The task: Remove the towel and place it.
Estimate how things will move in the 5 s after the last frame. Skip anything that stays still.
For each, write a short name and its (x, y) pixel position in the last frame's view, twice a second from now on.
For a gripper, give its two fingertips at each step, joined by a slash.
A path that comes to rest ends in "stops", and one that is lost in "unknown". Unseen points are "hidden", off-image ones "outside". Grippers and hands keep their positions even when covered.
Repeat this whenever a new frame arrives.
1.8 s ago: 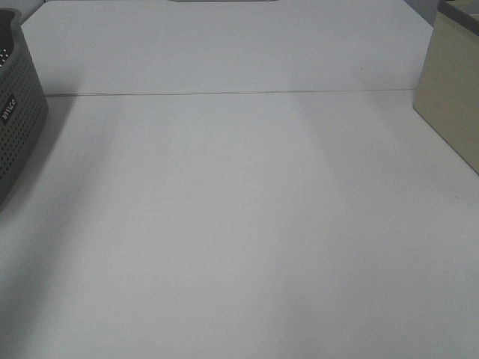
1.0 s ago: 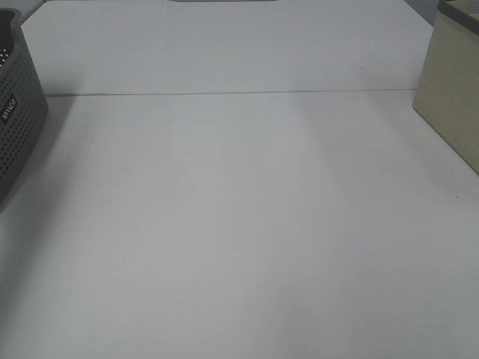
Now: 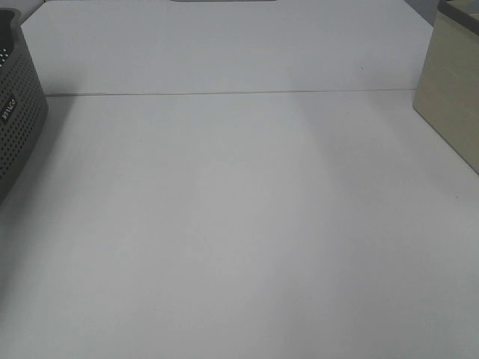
blue towel: hidden hidden hidden hidden hidden hidden hidden (15, 51) (62, 58) (84, 73) (84, 75)
right gripper: outside outside outside outside outside outside outside outside (318, 137)/(346, 98) (280, 110)/(291, 77) (187, 121)/(190, 95)

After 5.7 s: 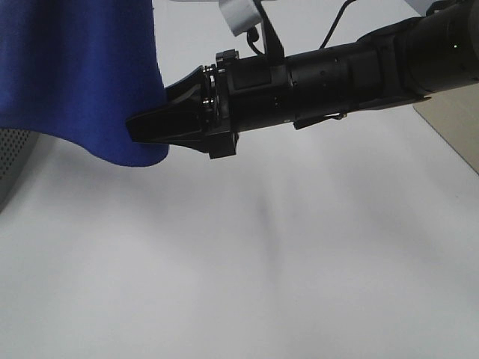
blue towel: (84, 76) (87, 76) (94, 81) (154, 74) (232, 83) (266, 83) (273, 78) (274, 73) (241, 65) (226, 54) (227, 51)
right gripper: (127, 129)/(132, 117) (129, 127)/(132, 121) (151, 129)/(153, 123) (217, 102)/(219, 95) outside outside outside outside outside outside outside

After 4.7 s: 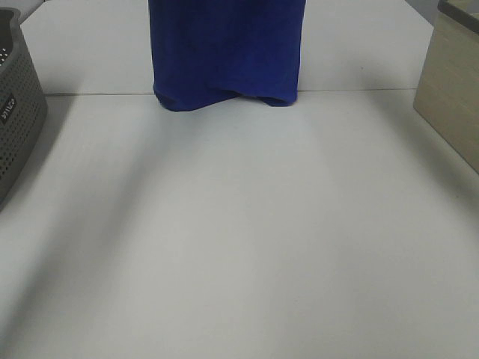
blue towel: (225, 49) (229, 51) (238, 58) (245, 65) (239, 72) (237, 79) (235, 86) (239, 100) (242, 105) (240, 95) (239, 79)

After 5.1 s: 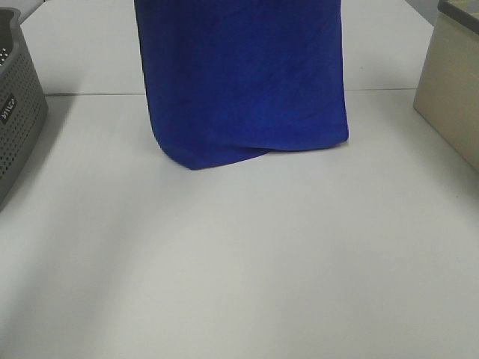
blue towel: (239, 76) (239, 43) (225, 50) (229, 54) (233, 57) (225, 58) (224, 60) (225, 62) (226, 68) (233, 78) (237, 111)

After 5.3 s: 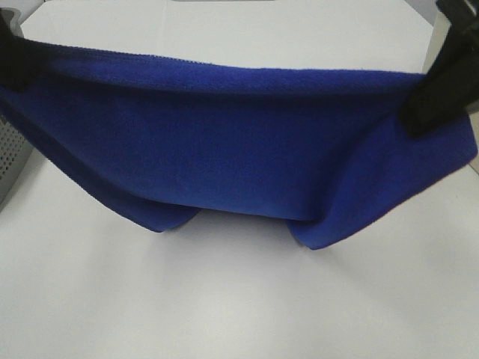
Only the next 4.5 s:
blue towel: (239, 141) (246, 191) (249, 243) (247, 264) stops
left gripper: (28, 82)/(34, 73) (23, 171)/(27, 162) outside outside outside outside outside outside outside outside
right gripper: (406, 128)/(402, 117) (450, 185)/(447, 174) outside outside outside outside outside outside outside outside

